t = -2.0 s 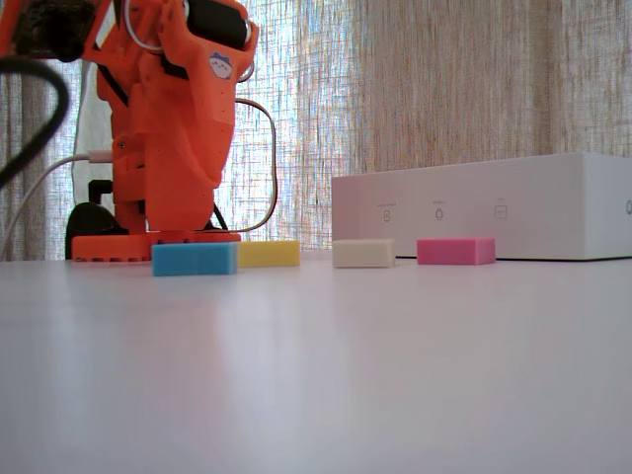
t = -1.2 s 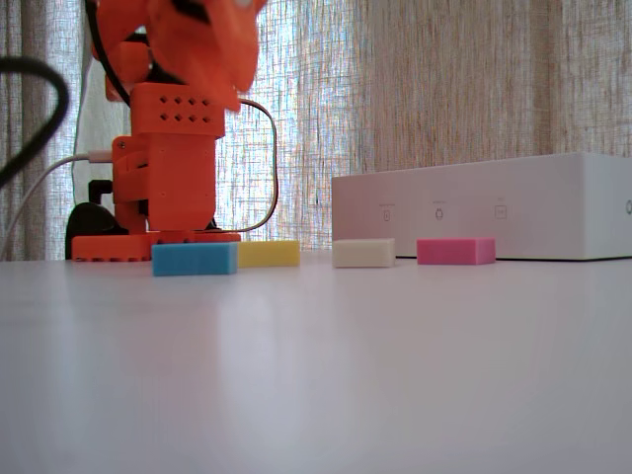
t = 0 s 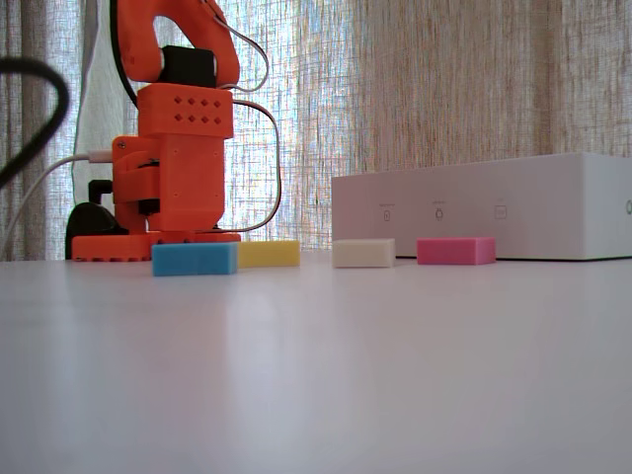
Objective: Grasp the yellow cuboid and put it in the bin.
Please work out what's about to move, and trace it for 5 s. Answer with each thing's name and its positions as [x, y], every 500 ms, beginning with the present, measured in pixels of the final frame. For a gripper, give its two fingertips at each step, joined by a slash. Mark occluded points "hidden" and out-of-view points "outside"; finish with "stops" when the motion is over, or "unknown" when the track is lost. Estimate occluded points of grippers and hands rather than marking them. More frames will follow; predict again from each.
orange robot gripper: outside [294, 141]/[316, 75] [275, 189]/[294, 147] [255, 237]/[273, 220] [260, 251]/[280, 244] [269, 255]/[288, 255] [274, 256]/[286, 260] outside outside outside outside

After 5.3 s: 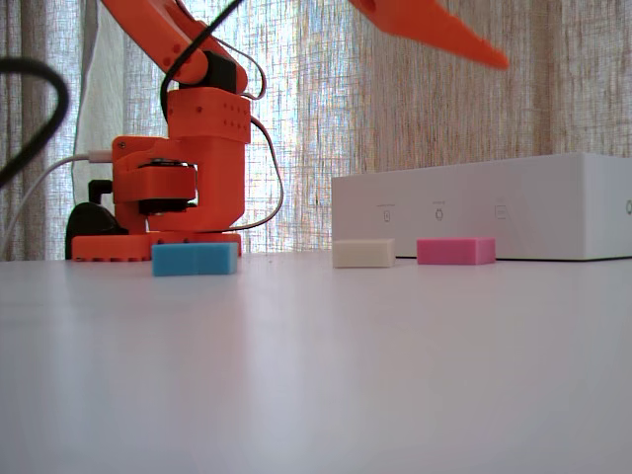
orange robot gripper: [507, 65]/[528, 0] [246, 40]/[243, 0] [228, 111]/[239, 68] [203, 184]/[210, 176] [200, 186]/[206, 182] stops

